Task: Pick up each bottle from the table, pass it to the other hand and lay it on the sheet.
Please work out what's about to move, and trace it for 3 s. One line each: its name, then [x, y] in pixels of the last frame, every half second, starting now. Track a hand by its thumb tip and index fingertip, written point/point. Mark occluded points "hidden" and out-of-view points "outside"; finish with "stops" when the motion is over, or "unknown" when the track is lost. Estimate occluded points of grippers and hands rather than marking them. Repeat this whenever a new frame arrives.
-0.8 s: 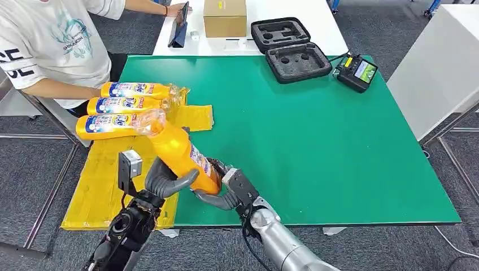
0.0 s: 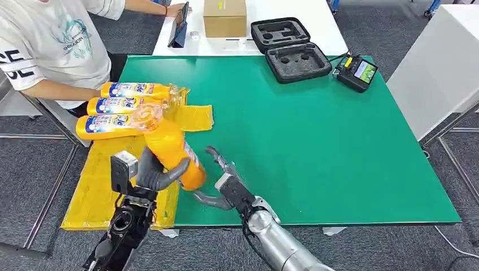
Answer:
orange detergent bottle: [171, 148] [152, 149] [140, 156] [138, 166] stops
left robot hand: [188, 160]/[151, 138] [165, 162]/[149, 134] [150, 168]/[148, 140] [143, 174]/[144, 145] [134, 168]/[133, 131] [125, 162]/[122, 118] [120, 158]/[115, 109]
right robot hand: [195, 194]/[207, 149] [212, 198]/[225, 128] [208, 198]/[228, 118] [183, 196]/[212, 124] [177, 200]/[200, 132] [172, 204]/[188, 140] [168, 207]/[181, 145]

